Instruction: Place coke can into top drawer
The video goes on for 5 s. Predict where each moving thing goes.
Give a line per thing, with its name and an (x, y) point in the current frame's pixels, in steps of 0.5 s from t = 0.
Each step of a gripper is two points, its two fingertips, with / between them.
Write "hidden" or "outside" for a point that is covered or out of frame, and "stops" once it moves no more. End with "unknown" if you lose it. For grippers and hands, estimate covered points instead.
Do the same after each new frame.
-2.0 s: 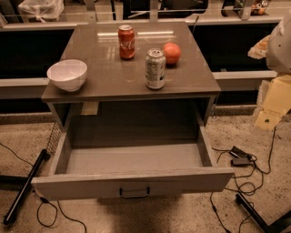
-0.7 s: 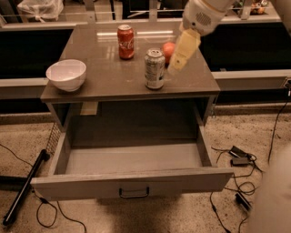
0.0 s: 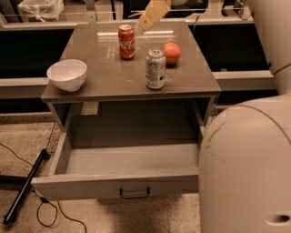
red coke can: (126, 42) (126, 42) (126, 42) (126, 42) (126, 42) (126, 42) (126, 42) (126, 41) (124, 39) (121, 36) (121, 38)
robot gripper with yellow fingers: (137, 34)/(148, 5) (134, 32)/(146, 4) (127, 29)/(137, 5) (120, 30)/(130, 11) (116, 31)/(126, 15) (110, 39)/(120, 23) (108, 43)/(117, 27) (104, 42)/(117, 27) (105, 36)/(114, 23) (106, 31)/(112, 20) (107, 33)/(112, 22)

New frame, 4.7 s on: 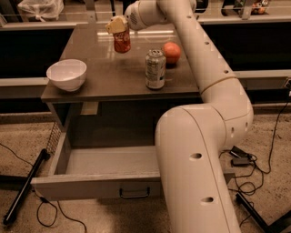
red coke can: (121, 35) (122, 40) (123, 44) (124, 48) (122, 48) (126, 54) (141, 67) (156, 79) (159, 99) (166, 126) (164, 142)
robot gripper with yellow fingers: (106, 29)/(111, 19) (107, 35)/(112, 24) (109, 42)/(114, 28) (110, 46)/(115, 31) (109, 47)/(113, 31) (113, 53)/(117, 34) (130, 69)/(131, 49) (145, 84)/(144, 63) (148, 104)/(147, 84) (156, 131)/(154, 112) (156, 147)/(154, 129)

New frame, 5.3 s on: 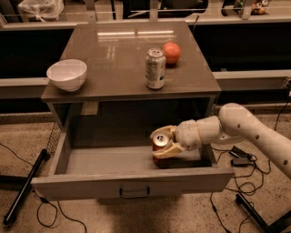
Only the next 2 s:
robot gripper with yellow fingers: (153, 154)/(151, 136) (151, 156)/(149, 138) (153, 160)/(149, 133) (156, 166)/(151, 126) (159, 172)/(152, 118)

